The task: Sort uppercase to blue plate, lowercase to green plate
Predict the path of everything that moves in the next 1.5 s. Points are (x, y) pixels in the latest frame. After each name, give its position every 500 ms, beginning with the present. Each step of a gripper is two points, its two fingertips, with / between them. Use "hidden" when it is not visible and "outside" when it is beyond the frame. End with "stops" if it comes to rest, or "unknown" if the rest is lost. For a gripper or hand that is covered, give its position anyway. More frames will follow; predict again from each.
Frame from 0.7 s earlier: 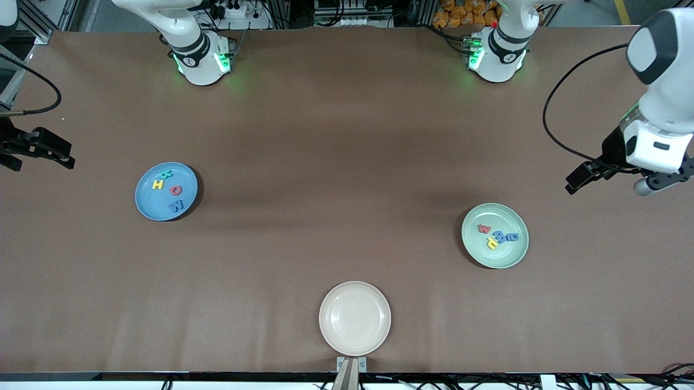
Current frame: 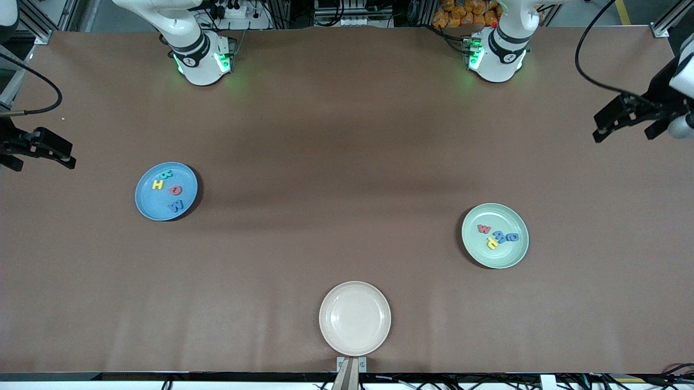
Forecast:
robot's left gripper: (595, 142)/(642, 138) (599, 124)/(650, 122) stops

